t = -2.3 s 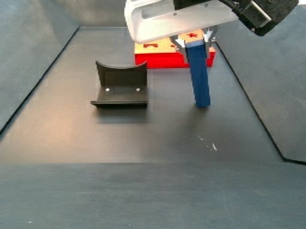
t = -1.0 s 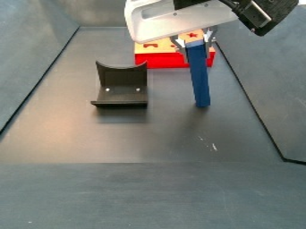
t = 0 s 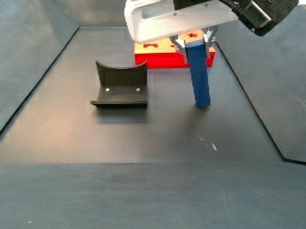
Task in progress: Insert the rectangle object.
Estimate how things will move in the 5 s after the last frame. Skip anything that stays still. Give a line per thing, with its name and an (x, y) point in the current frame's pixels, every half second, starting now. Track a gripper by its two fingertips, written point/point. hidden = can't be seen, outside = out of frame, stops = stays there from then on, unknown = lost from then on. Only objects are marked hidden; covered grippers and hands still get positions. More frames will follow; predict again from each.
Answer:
blue rectangular peg: (198, 73) (196, 65) (189, 50) (176, 24) (172, 16) (167, 7) hidden (138, 1) (146, 8) (152, 9) (150, 10)
robot gripper: (187, 62)/(208, 58) (185, 53)/(205, 49) (183, 47)/(204, 43) outside outside outside outside outside outside outside outside

